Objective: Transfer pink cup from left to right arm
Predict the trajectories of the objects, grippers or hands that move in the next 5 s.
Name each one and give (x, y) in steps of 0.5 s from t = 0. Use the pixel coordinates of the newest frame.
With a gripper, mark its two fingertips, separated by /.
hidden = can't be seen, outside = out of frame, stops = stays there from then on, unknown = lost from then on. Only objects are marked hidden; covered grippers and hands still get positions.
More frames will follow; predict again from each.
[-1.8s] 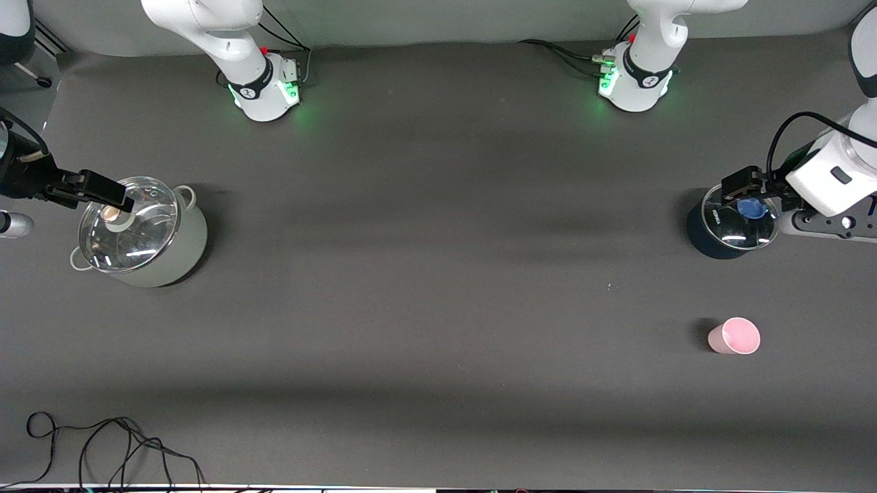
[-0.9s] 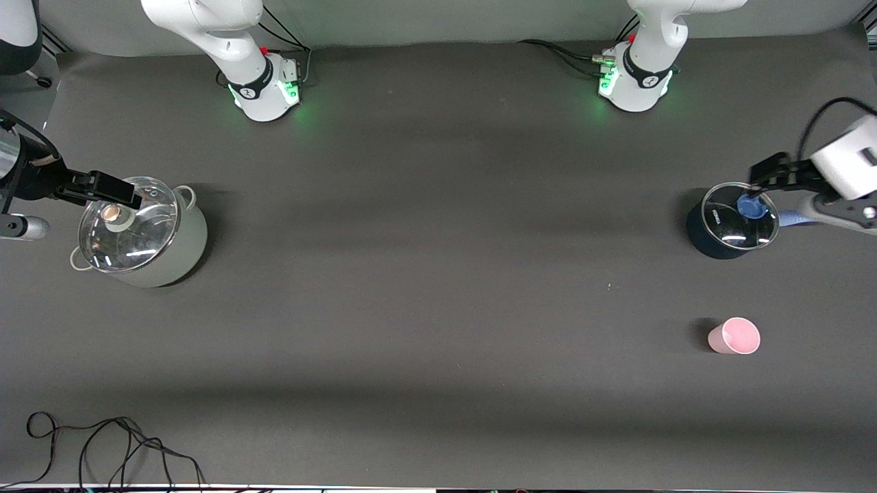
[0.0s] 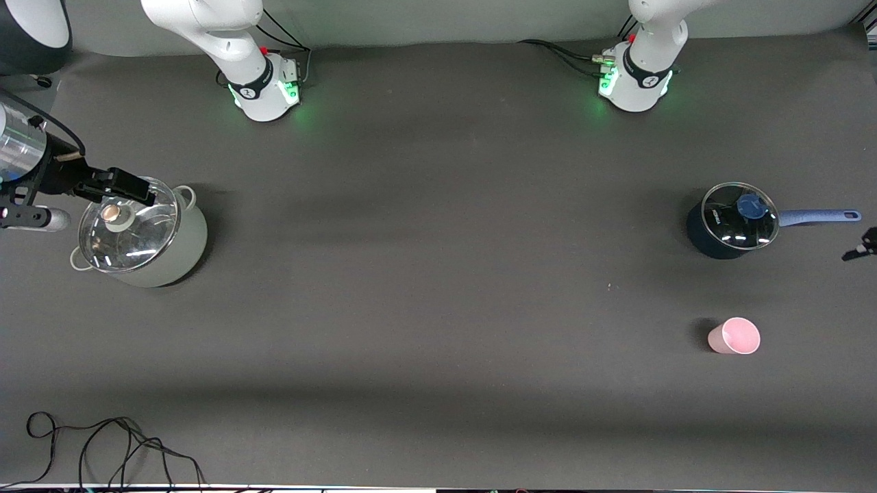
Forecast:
pink cup: (734, 336) (734, 336) (734, 336) (734, 336) (734, 336) (734, 336) (734, 335) (733, 335) (732, 334) (749, 347) (757, 360)
robot's left gripper: (845, 260)/outside (821, 299)/(847, 341) (793, 314)/(817, 353) (771, 318)/(796, 355) (757, 324)/(782, 360) (741, 325)/(765, 361) (727, 322)/(749, 357) (716, 320)/(736, 356) (713, 326)/(727, 353) (722, 332)/(736, 357) (737, 346)/(752, 375)

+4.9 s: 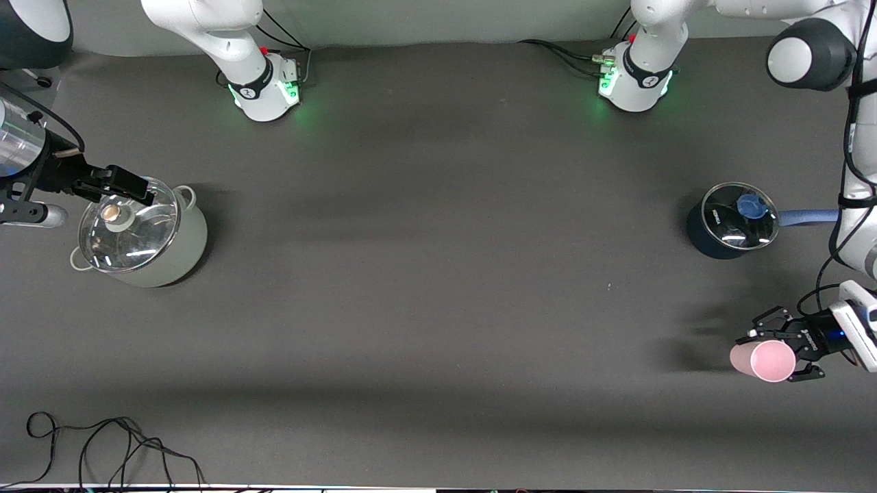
pink cup: (763, 360) (713, 360) (652, 336) (578, 309) (503, 280) (460, 248) (452, 242) (444, 235) stops
robot's left gripper: (738, 345)/(753, 374) (684, 342)/(699, 373) (625, 321)/(638, 352) (562, 297)/(574, 330) (478, 269)/(495, 302) (442, 240)/(463, 270) (433, 233)/(455, 262) (432, 232)/(454, 261) stops
robot's right gripper: (102, 198)/(150, 201) (102, 198)/(150, 201) (104, 198)/(151, 201) (136, 198)/(170, 212) (207, 198)/(238, 224) (302, 192)/(328, 228) (373, 165)/(396, 205) (405, 164)/(428, 203) (403, 172)/(424, 212) (412, 202)/(432, 242) (421, 217)/(431, 237)

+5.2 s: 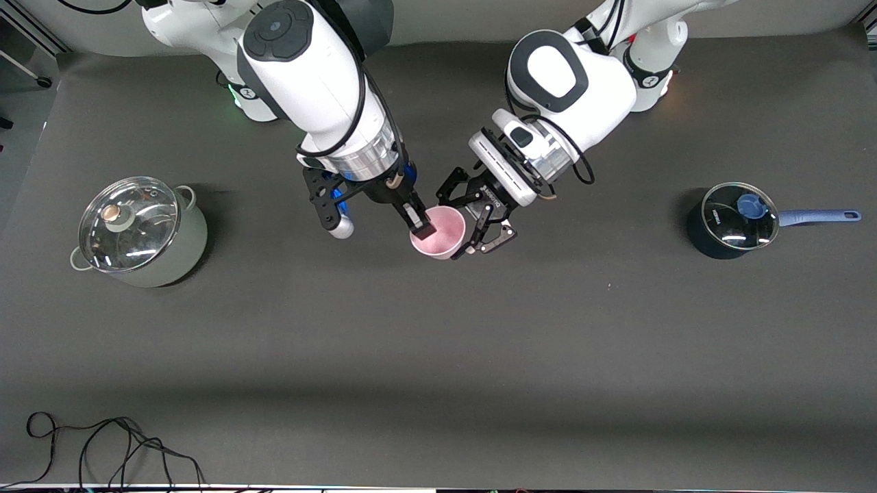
pink cup: (438, 233) (434, 236) (400, 253) (366, 270) (320, 284) (242, 285) (217, 285) (220, 289) (229, 288) (237, 288) (237, 288)
robot's left gripper: (428, 229)/(450, 257) (429, 228)/(455, 260) (429, 222)/(463, 263) (474, 262)/(513, 302) (554, 300)/(588, 341) (578, 286)/(603, 331) (636, 257)/(653, 299) (692, 233)/(732, 263) (766, 214)/(818, 228) (789, 208)/(848, 214) (782, 202)/(843, 205)
robot's right gripper: (424, 224)/(428, 231) (425, 226)/(427, 230) (425, 228)/(426, 230) (398, 248)/(400, 250) (311, 277)/(313, 278) (215, 277)/(217, 278) (196, 277)/(198, 278) (210, 288)/(211, 289) (221, 288)/(222, 289) (213, 286)/(231, 290) (188, 277)/(222, 285)

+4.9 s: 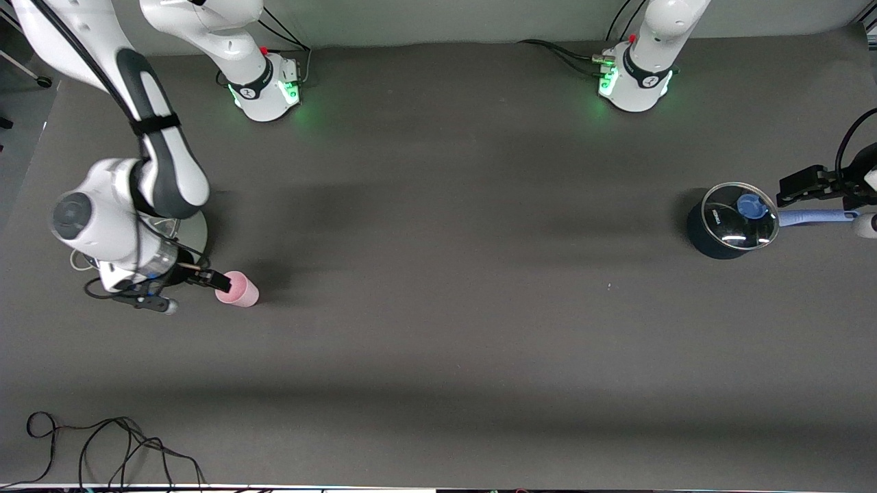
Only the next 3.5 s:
robot's right gripper: (193, 280)/(226, 288) (142, 251)/(181, 258) (85, 205)/(132, 212) (72, 199)/(119, 208) (68, 196)/(115, 205) (77, 194)/(124, 202) stops

